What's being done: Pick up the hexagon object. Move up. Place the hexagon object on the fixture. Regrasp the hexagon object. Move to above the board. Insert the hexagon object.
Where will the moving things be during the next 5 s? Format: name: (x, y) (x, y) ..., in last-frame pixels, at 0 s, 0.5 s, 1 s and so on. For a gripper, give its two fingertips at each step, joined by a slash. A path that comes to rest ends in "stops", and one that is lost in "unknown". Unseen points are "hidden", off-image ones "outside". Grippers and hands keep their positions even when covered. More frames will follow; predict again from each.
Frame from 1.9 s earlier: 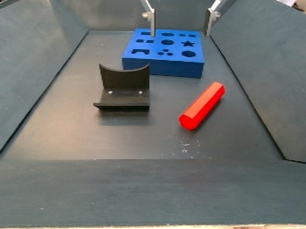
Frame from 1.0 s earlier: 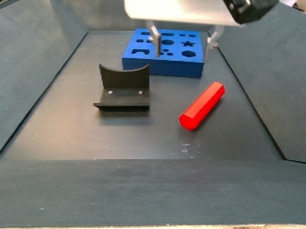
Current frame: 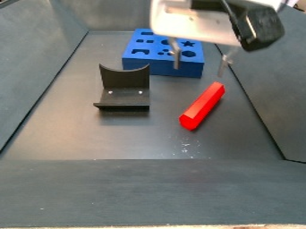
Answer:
red hexagonal peg: (202, 106) (202, 106) (202, 106) (206, 107) (209, 106) (210, 104) (212, 101) (215, 90) (218, 75) (224, 56) (229, 35)
gripper: (179, 67)/(216, 74) (191, 77)/(225, 84) (193, 97)/(227, 105) (196, 96)/(229, 104) (204, 98)/(219, 101) (206, 95)/(221, 99) (206, 92)/(220, 96) (210, 79)/(226, 83) (212, 67)/(229, 70) (217, 48)/(235, 51) (224, 26)/(243, 29)

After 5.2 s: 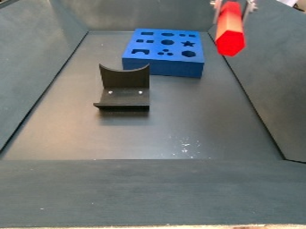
red hexagonal peg: (230, 27) (219, 19) (198, 18) (177, 18) (159, 27) (146, 29) (136, 33) (129, 42) (127, 52) (126, 62) (125, 70)
gripper: (218, 22)/(238, 25) (200, 16)/(219, 16) (181, 12)/(200, 12) (165, 12)/(183, 13) (149, 16)/(166, 16) (137, 15)/(154, 15) (127, 13)/(144, 13) (118, 17)/(135, 16) (119, 45)/(135, 45) (110, 56)/(143, 56) (106, 35)/(142, 35)

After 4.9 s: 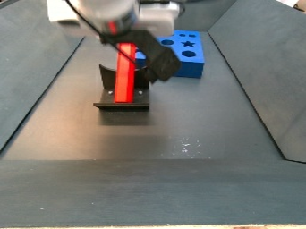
gripper: (107, 41)/(142, 41) (102, 12)/(141, 12) outside outside outside outside outside outside outside (103, 24)/(141, 21) (106, 49)/(141, 46)

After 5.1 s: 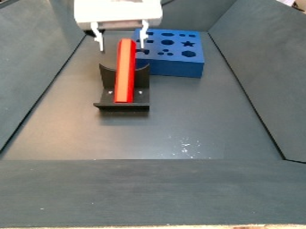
red hexagonal peg: (125, 70) (126, 63) (128, 35) (128, 6) (127, 1) (128, 0) hidden hidden hidden (178, 0) (179, 0)
gripper: (107, 53)/(141, 51) (118, 50)/(134, 49) (118, 19)/(135, 19) outside outside outside outside outside outside outside outside

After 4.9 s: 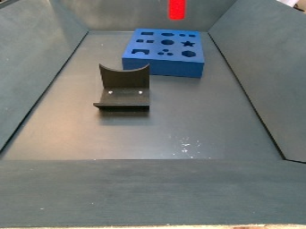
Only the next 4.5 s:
red hexagonal peg: (179, 0) (179, 3) (183, 14) (190, 25) (193, 26) (193, 29) (191, 33) (188, 37) (186, 41) (184, 43)
gripper: outside outside (178, 1)/(192, 1) (186, 7)/(200, 8) (187, 8)/(201, 10) (187, 14)/(200, 16) (186, 18)/(198, 21) (186, 18)/(198, 21) (180, 29)/(191, 33) (179, 30)/(190, 33)

